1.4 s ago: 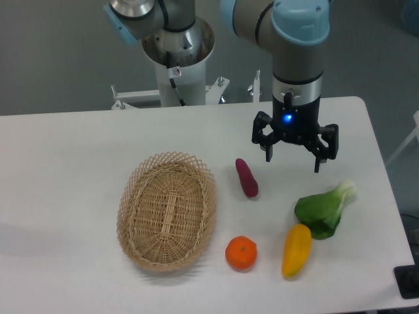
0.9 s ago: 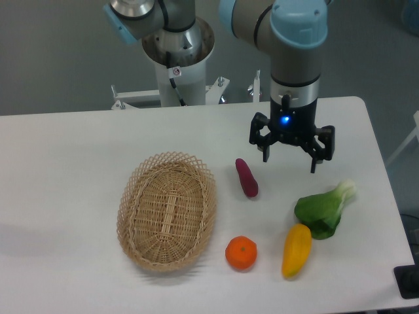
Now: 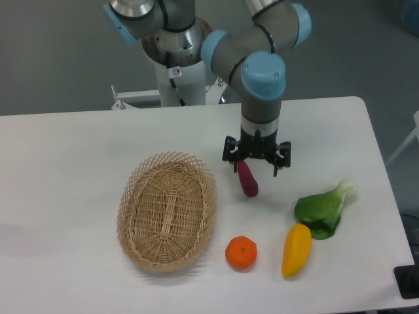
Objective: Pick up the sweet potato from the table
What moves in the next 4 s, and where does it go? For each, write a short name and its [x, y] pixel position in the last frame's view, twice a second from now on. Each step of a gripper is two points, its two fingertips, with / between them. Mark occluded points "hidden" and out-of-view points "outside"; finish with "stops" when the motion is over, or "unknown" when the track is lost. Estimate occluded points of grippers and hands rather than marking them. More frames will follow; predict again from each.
purple sweet potato: [247, 178] [247, 178] [247, 178] [247, 178] [249, 179] [253, 180] [266, 180] [271, 171] [277, 156]
gripper: [274, 171]/[237, 168] [270, 181]/[237, 179] [266, 181]/[233, 179] [266, 183]/[236, 182] [265, 183]/[239, 182] [259, 183]/[244, 183] [274, 186]/[259, 186] [281, 181]/[264, 179] [284, 161]/[267, 155]

